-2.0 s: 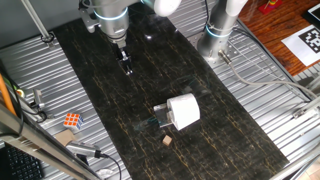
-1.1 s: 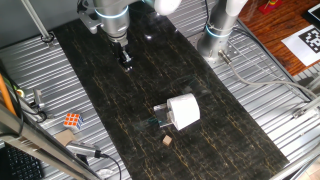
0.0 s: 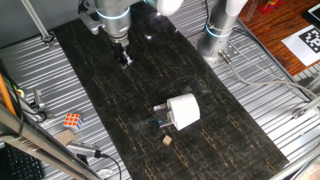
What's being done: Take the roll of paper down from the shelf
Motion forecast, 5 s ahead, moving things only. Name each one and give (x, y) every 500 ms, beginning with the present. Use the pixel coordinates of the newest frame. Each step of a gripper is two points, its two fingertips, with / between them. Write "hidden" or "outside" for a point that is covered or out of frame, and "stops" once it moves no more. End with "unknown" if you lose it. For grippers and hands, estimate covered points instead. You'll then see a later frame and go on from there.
gripper: (123, 66)/(123, 66) (123, 67)/(123, 67) (123, 67)/(123, 67) (123, 67)/(123, 67) (123, 67)/(123, 67) (123, 67)/(123, 67) (123, 67)/(123, 67) (122, 68)/(122, 68) (123, 67)/(123, 67) (130, 75)/(130, 75) (150, 86)/(150, 86)

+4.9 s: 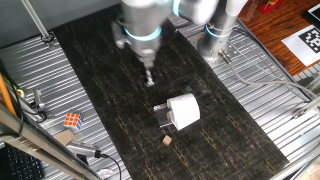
gripper: (153, 89)/(153, 89) (165, 99)/(165, 99) (165, 98)/(165, 98) (165, 98)/(165, 98) (165, 98)/(165, 98) (165, 99)/(165, 99) (165, 98)/(165, 98) (165, 98)/(165, 98) (166, 100)/(166, 100) (169, 102)/(168, 100) (180, 103)/(177, 96)

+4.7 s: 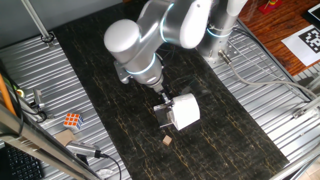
gripper: (171, 103)/(169, 99) (183, 104)/(179, 96) (186, 107)/(180, 96) (186, 109)/(179, 95) (186, 111)/(179, 97) stops

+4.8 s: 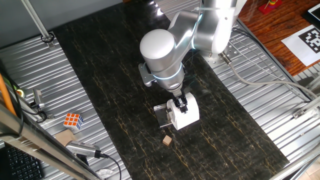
white paper roll: (183, 111) (181, 109) (178, 107) (177, 106) (174, 107) (170, 108) stops
metal paper holder shelf: (177, 111) (174, 111) (171, 110) stops
gripper: (185, 112)/(178, 98) (184, 112)/(178, 98) (179, 102)/(174, 91) (178, 105)/(173, 95) (176, 108)/(171, 97) (172, 108)/(167, 97) (169, 109)/(165, 99) stops

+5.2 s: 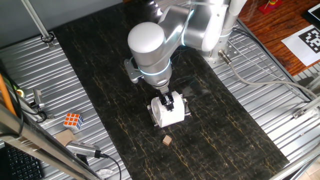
white paper roll: (167, 109) (165, 109) (162, 109) (157, 112) (151, 113) (145, 109) (140, 107) (137, 105) (137, 108) (138, 111) (138, 111)
gripper: (169, 109)/(164, 98) (169, 109)/(164, 99) (166, 109)/(161, 99) (159, 113)/(154, 102) (153, 114)/(148, 104) (145, 109)/(139, 99) (141, 106)/(134, 97) (138, 105)/(131, 96) (139, 105)/(130, 95) (145, 107)/(136, 94) (159, 113)/(155, 106)

